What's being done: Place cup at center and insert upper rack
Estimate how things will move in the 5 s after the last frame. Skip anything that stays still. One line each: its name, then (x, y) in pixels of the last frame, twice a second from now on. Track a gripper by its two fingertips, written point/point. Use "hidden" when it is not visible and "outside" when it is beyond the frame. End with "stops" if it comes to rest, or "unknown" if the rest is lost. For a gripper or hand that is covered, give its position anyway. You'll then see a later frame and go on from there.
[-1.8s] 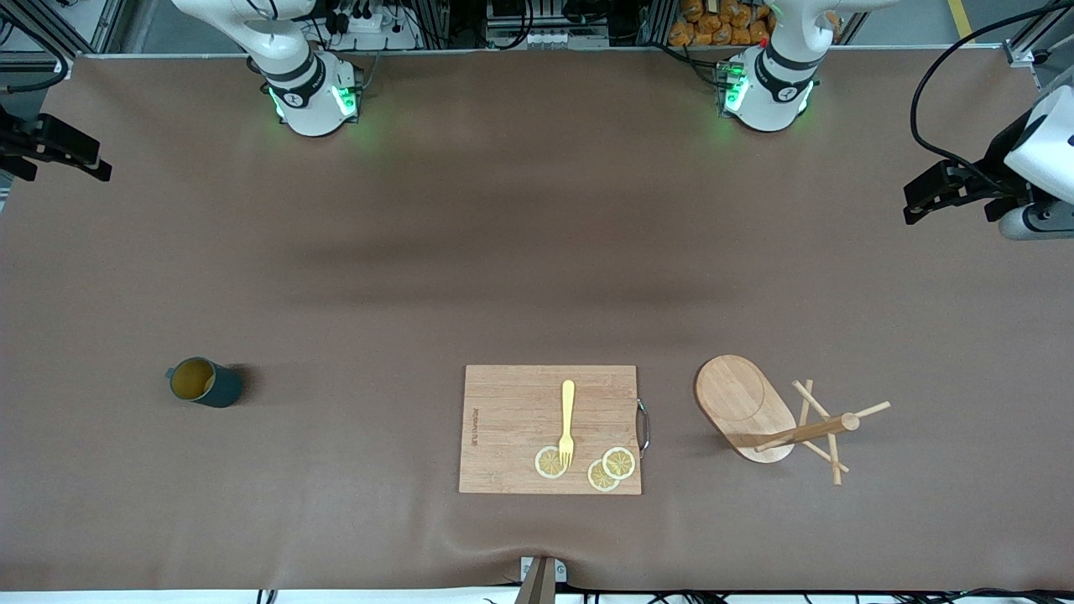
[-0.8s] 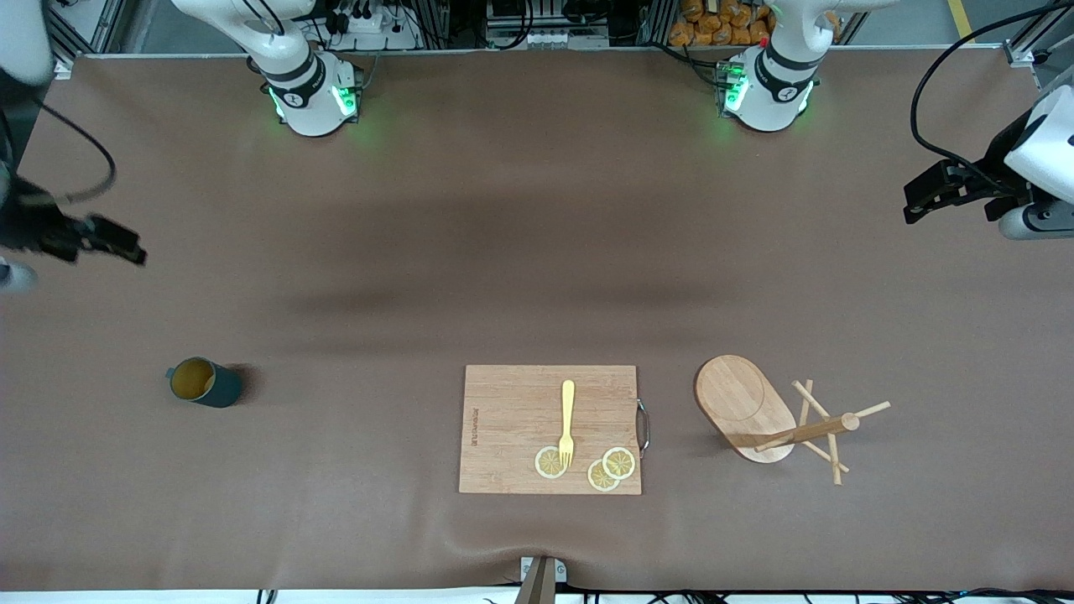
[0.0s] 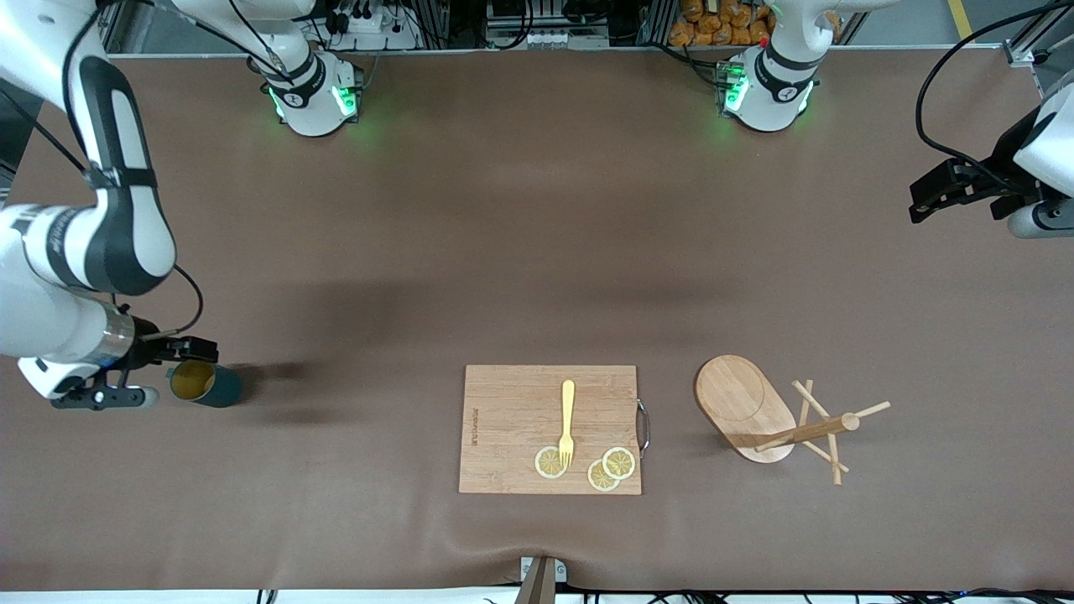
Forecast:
dark teal mug: (205, 383) (205, 383) (205, 382) (208, 380) (217, 382) (303, 374) hidden (525, 265) (531, 255) (535, 246) (536, 244)
robot's left gripper: (915, 218)/(990, 214) (915, 218)/(990, 214) (922, 220)/(995, 215) (918, 220)/(992, 215) (881, 192)/(951, 191) (841, 119)/(915, 113) (803, 189)/(876, 188) (792, 206)/(864, 210) (745, 226)/(812, 235) (736, 230)/(802, 240) (737, 230)/(803, 245)
robot's right gripper: (161, 359)/(212, 358) (180, 382)/(228, 379) (188, 383)/(235, 380) (213, 374)/(233, 373) (225, 372)/(227, 372) (310, 372)/(312, 371) (428, 327)/(430, 326) (509, 273)/(511, 273) (545, 236)/(547, 235) stops

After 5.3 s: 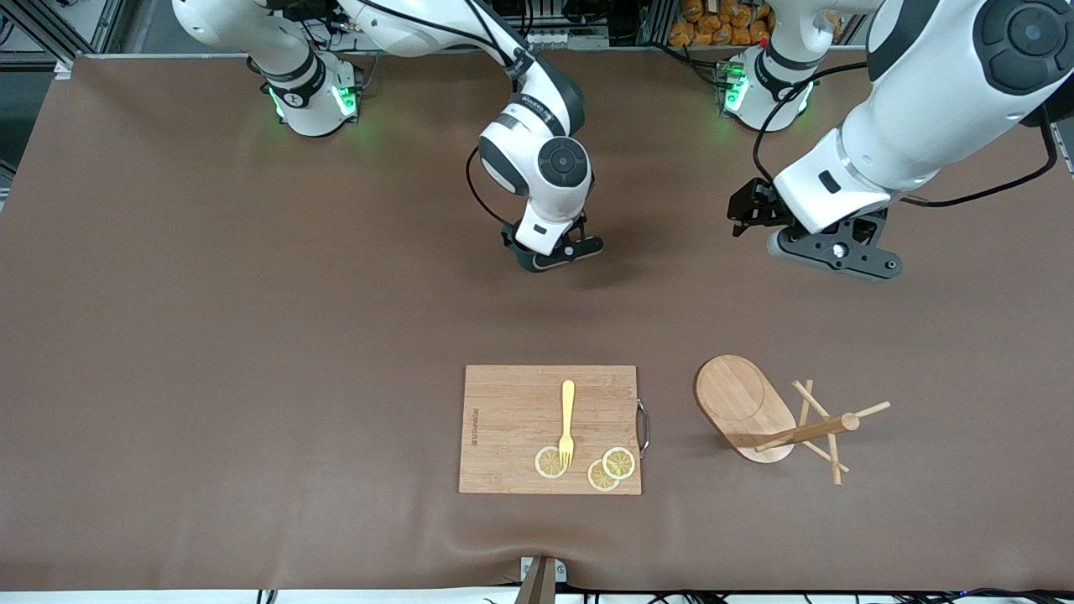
robot's left gripper: (736, 231)/(801, 249) (734, 233)/(798, 252) (732, 238)/(796, 259) (717, 234)/(781, 257) (694, 229)/(756, 255) (678, 222)/(741, 247) (610, 190)/(673, 205) (554, 181)/(614, 183) (502, 185)/(555, 176) (487, 191)/(533, 170) (482, 197)/(519, 172)
robot's right gripper: (548, 237)/(550, 236) (549, 235)/(552, 235) (547, 235)/(554, 234) (554, 231)/(556, 231) (546, 232)/(566, 230) (535, 232)/(581, 227) (428, 275)/(478, 257) (171, 327)/(228, 308) (60, 336)/(123, 326) (34, 338)/(102, 327) (28, 273)/(97, 265)

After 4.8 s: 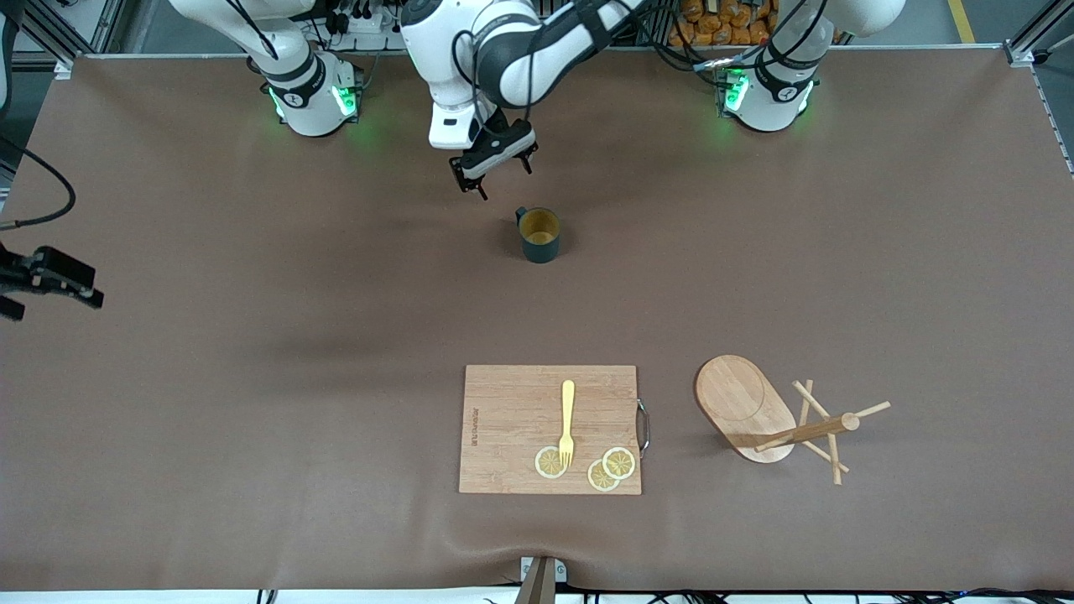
robot's left gripper: (484, 194)/(524, 170) (480, 205)/(515, 180) (483, 207)/(515, 181) (489, 210)/(519, 186) (497, 221)/(525, 197) (502, 224)/(530, 201) (508, 224)/(532, 204) (514, 223)/(531, 208) (516, 223)/(531, 209) (520, 220)/(527, 214) (516, 220)/(523, 214)
robot's right gripper: (23, 311)/(97, 300) (12, 239)/(82, 234) (22, 202)/(90, 201) (43, 205)/(110, 205) (48, 209)/(115, 209) stops

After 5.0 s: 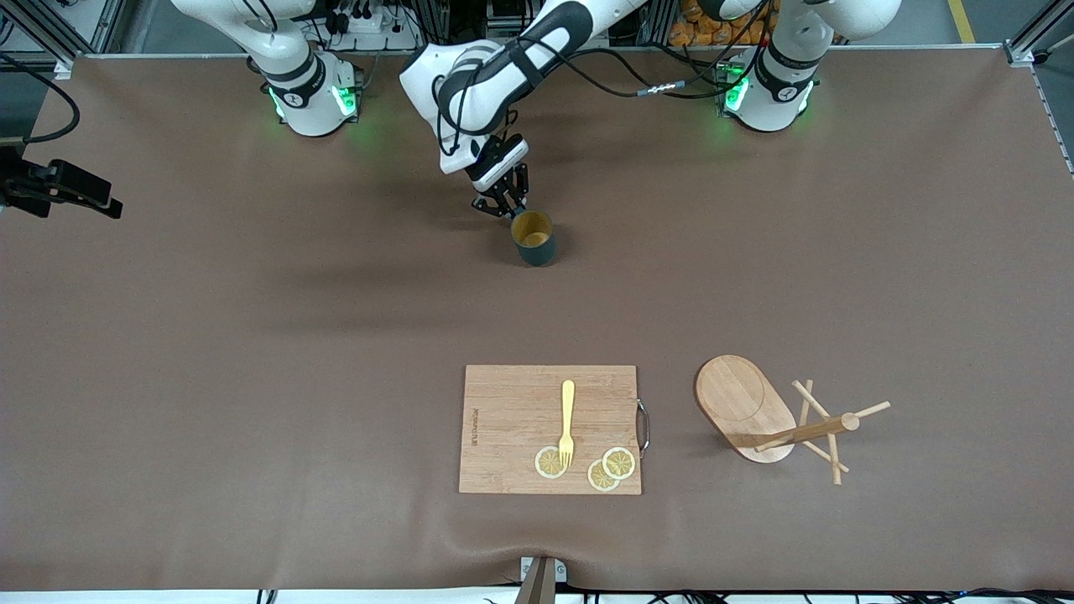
dark teal mug: (532, 238) (530, 227) (536, 219) (555, 219) (614, 248) (675, 277) (718, 306) (742, 337) (747, 349) (757, 348) (766, 347)
robot's left gripper: (517, 220)/(523, 214) (508, 209)/(515, 202) (509, 197)/(516, 189) (528, 195)/(536, 187) (575, 217)/(583, 207) (658, 249)/(665, 238) (709, 277)/(715, 266) (741, 315)/(745, 304) (747, 328)/(750, 316) (772, 326)/(775, 314) (775, 327)/(777, 315)
robot's right gripper: (50, 210)/(117, 211) (46, 206)/(114, 207) (13, 197)/(88, 200) (19, 195)/(94, 197) (26, 195)/(100, 196) (33, 193)/(104, 197) (36, 190)/(106, 195) stops

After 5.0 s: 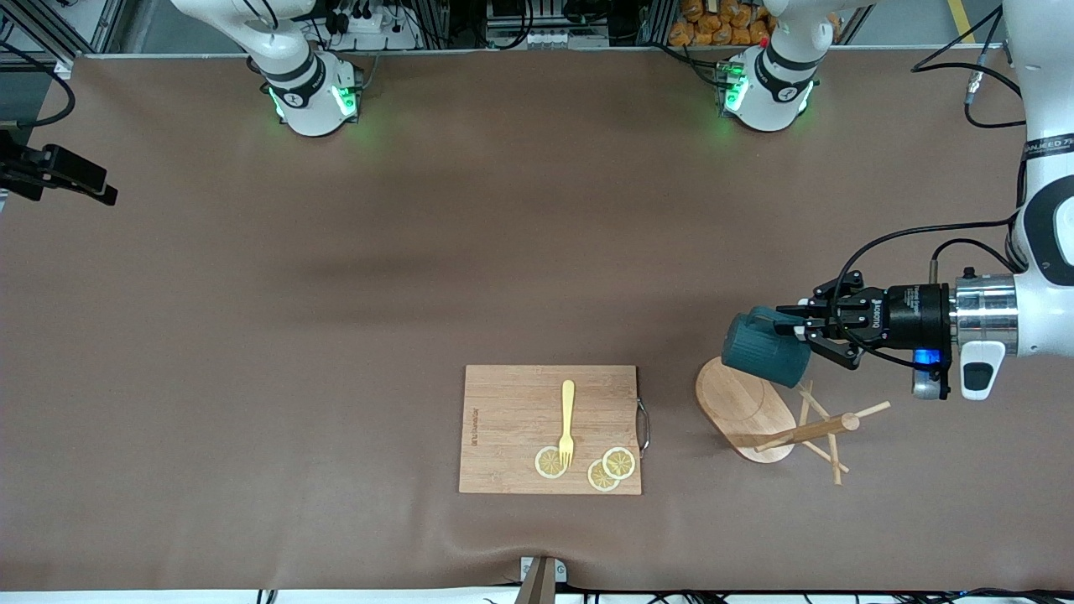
dark teal mug: (767, 347) (763, 358) (765, 368) (775, 375) (786, 380) (791, 384) stops
robot's left gripper: (774, 327)/(776, 315) (764, 337)/(766, 325) (779, 353)/(779, 341) (788, 360)/(788, 348) (805, 364)/(803, 351) (810, 367)/(808, 354) stops

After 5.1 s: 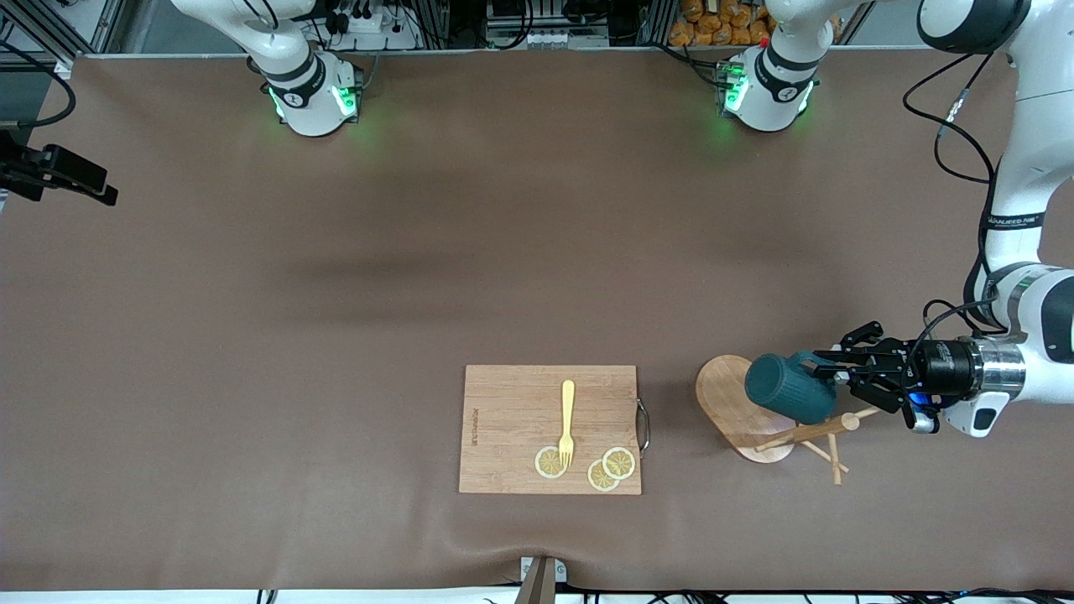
robot's left gripper: (817, 371)/(814, 359) (821, 373)/(818, 361) (820, 374)/(816, 362) (827, 387)/(816, 351) (844, 394)/(825, 341) (890, 381)/(865, 323) (963, 328)/(929, 274) (970, 267)/(945, 225) (923, 215)/(934, 192) (878, 211)/(925, 197) (858, 241)/(923, 230)
robot's right gripper: (43, 194)/(113, 198) (43, 194)/(113, 198) (44, 194)/(113, 198) (45, 194)/(113, 198) (45, 194)/(114, 198) (52, 195)/(121, 198) (47, 195)/(118, 198) (42, 194)/(113, 197) (26, 170)/(98, 174) (9, 144)/(84, 147) (29, 167)/(102, 169)

